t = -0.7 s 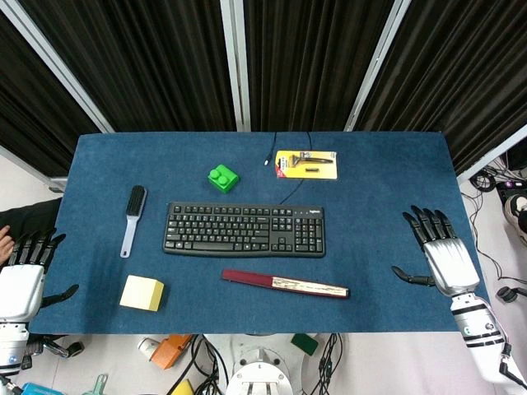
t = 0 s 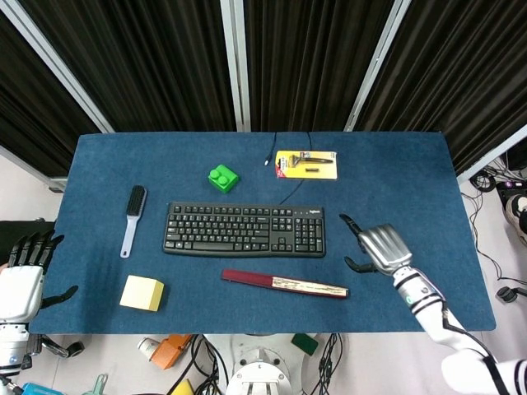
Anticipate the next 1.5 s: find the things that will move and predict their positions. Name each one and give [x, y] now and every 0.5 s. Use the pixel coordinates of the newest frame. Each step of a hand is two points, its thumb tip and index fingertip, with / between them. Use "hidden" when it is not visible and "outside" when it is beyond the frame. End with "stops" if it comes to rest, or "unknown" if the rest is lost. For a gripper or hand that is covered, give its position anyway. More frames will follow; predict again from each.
right robot hand: [346, 258]/[341, 216] [318, 253]/[305, 222] [312, 253]/[301, 225] [331, 230]/[324, 196]

